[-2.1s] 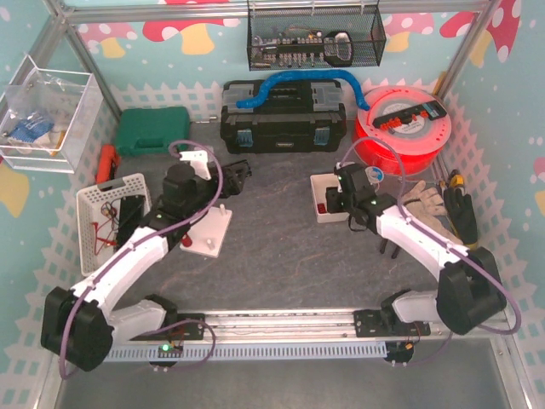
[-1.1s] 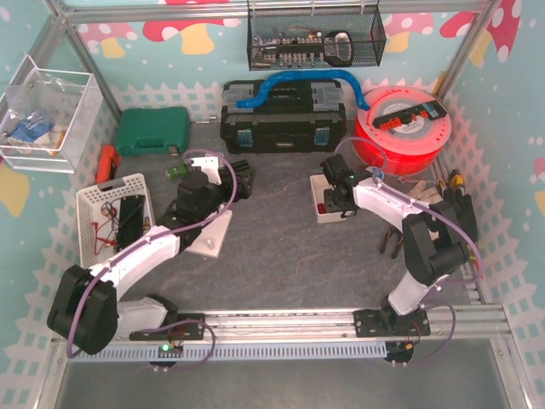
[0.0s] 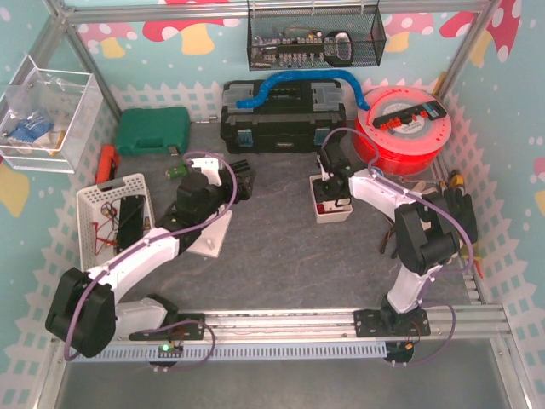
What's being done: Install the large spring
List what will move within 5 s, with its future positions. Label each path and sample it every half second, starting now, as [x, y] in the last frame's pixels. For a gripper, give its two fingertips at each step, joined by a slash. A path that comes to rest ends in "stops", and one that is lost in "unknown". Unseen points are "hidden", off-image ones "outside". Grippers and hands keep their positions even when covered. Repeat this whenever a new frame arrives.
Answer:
robot's left gripper: [228, 172]/[254, 172] [227, 172]/[253, 171] [227, 173]/[253, 172] [227, 172]/[254, 171] [227, 172]/[254, 171] [229, 172]/[256, 171] [230, 156]/[258, 150] [231, 164]/[260, 159] [226, 163]/[256, 161] stops
robot's right gripper: [316, 195]/[331, 192] [317, 206]/[336, 201] [320, 199]/[328, 197] [321, 185]/[327, 184] [320, 196]/[333, 194] [319, 196]/[333, 194] [318, 178]/[332, 179] [321, 195]/[335, 200] [319, 200]/[330, 207] [317, 202]/[327, 208] [316, 190]/[327, 193]

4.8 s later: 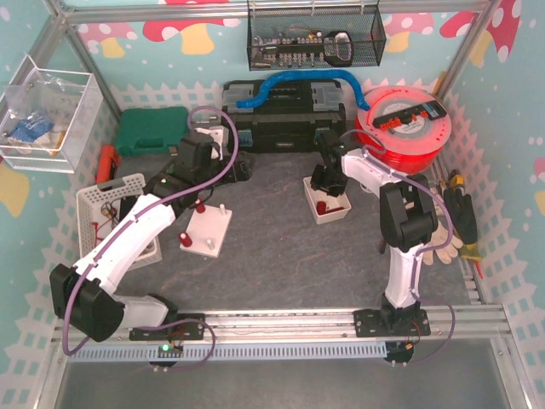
large red spring: [321, 208] [321, 208] [320, 208] [320, 205] [324, 192] [315, 191] [304, 197] [294, 204] [290, 206] stops
robot's left gripper: [223, 161]/[253, 159] [225, 160]/[255, 158] [226, 159]/[256, 157] [223, 160]/[254, 157] [218, 164]/[248, 156] [232, 197]/[251, 194] [257, 202]/[268, 204] [285, 203]/[296, 207] [287, 205]/[298, 208] stops
robot's right gripper: [316, 189]/[328, 194] [318, 201]/[330, 202] [315, 207]/[327, 208] [316, 201]/[325, 202] [319, 187]/[327, 187] [312, 188]/[320, 185] [291, 213]/[297, 204] [287, 211]/[293, 202] [284, 210]/[290, 200] [286, 210]/[292, 201] [280, 215]/[295, 196]

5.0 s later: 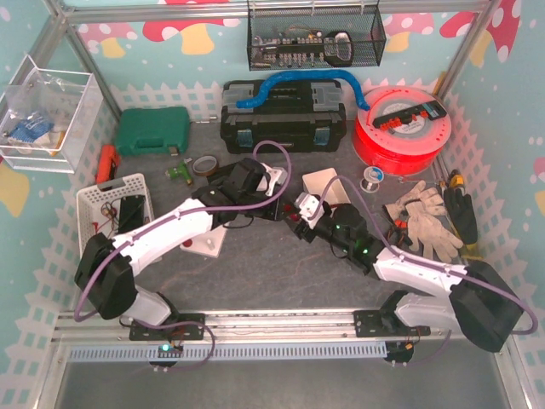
large red spring: [289, 210] [255, 194] [223, 198] [223, 202] [223, 205] [223, 210] [223, 210] hidden hidden hidden hidden
robot's left gripper: [288, 208]/[294, 209] [248, 191]/[256, 191] [215, 194]/[223, 192] [214, 197]/[222, 196] [217, 200]/[225, 198] [214, 203]/[231, 201] [210, 193]/[237, 190] [248, 178]/[271, 177] [298, 182]/[311, 180] [306, 185]/[316, 184] [306, 187]/[316, 186]
robot's right gripper: [281, 216]/[296, 196] [285, 218]/[308, 192] [291, 211]/[318, 188] [292, 211]/[319, 189] [293, 209]/[321, 188] [294, 208]/[322, 189] [313, 189]/[340, 183] [320, 195]/[336, 191] [319, 205]/[336, 200] [319, 205]/[328, 202] [322, 189]/[329, 187]

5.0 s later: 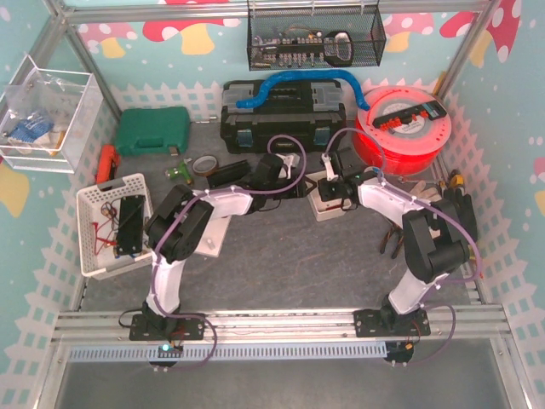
large red spring: [333, 207] [330, 206] [330, 205] [330, 205] [330, 205] [332, 213] [333, 185] [328, 188] [326, 187] hidden [325, 183]
small white plastic bin: [327, 195] [325, 193] [326, 193] [326, 193] [326, 193] [326, 202] [324, 177] [329, 182] stops
robot's left gripper: [306, 187]/[316, 186] [305, 189]/[311, 186] [305, 178]/[315, 176] [304, 156]/[316, 159] [310, 167]/[321, 169] [310, 187]/[317, 188] [300, 180]/[303, 180] [305, 183]/[310, 183] [301, 182]/[313, 180] [273, 161]/[294, 154] [254, 150]/[279, 141]
robot's right gripper: [322, 189]/[329, 187] [326, 192]/[334, 192] [331, 191]/[345, 191] [336, 201]/[356, 205] [334, 201]/[350, 207] [336, 184]/[352, 192] [347, 185]/[365, 192] [341, 178]/[355, 183] [322, 178]/[336, 181] [317, 185]/[331, 188] [319, 177]/[327, 177]

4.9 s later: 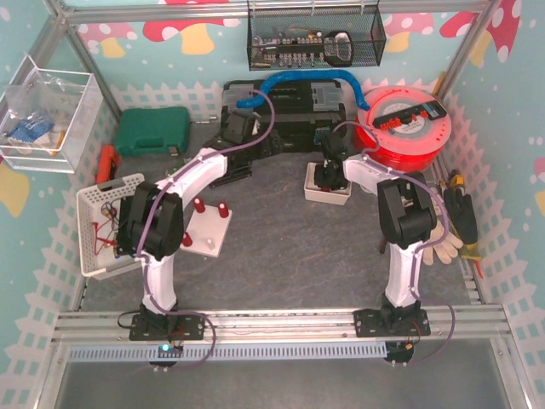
large red spring: [326, 187] [317, 165] [308, 166] [302, 151] [299, 141] [297, 141] [297, 140] [276, 148] [251, 163] [211, 217] [209, 229]
robot's left gripper: [257, 151]/[282, 143] [275, 150]/[289, 145] [293, 157]/[304, 155] [281, 157]/[291, 159] [284, 145]/[301, 151] [294, 144]/[306, 148] [296, 143]/[304, 146] [296, 144]/[305, 148] [241, 171]/[250, 170] [208, 219]/[218, 215] [203, 233]/[213, 229]
robot's right gripper: [320, 182]/[328, 182] [308, 161]/[315, 156] [303, 164]/[309, 158] [296, 144]/[302, 146] [300, 129]/[304, 136] [299, 129]/[302, 136] [300, 128]/[303, 136] [299, 124]/[311, 144] [319, 132]/[342, 148] [322, 144]/[348, 158] [321, 148]/[347, 160]

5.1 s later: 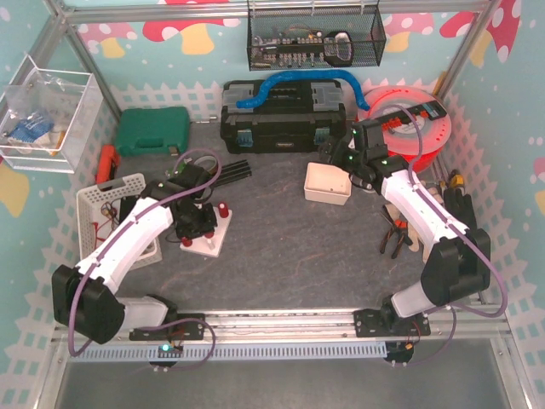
large red spring: [209, 232] [208, 234] [208, 235] [208, 236] [209, 237] [209, 238] [208, 240] [210, 244] stops
robot's left gripper: [202, 233]/[212, 230] [202, 234]/[212, 232] [203, 234]/[213, 232] [202, 235]/[212, 233] [204, 236]/[214, 234] [203, 236]/[212, 234] [202, 238]/[212, 237] [202, 231]/[220, 226] [196, 186]/[225, 178] [182, 173]/[213, 174] [164, 178]/[194, 177]
robot's right gripper: [321, 148]/[347, 160] [321, 149]/[348, 161] [322, 154]/[348, 166] [322, 156]/[348, 168] [322, 158]/[347, 170] [323, 159]/[348, 172] [324, 162]/[349, 175] [333, 157]/[360, 169] [342, 165]/[374, 163] [355, 179]/[388, 173] [369, 184]/[401, 179]

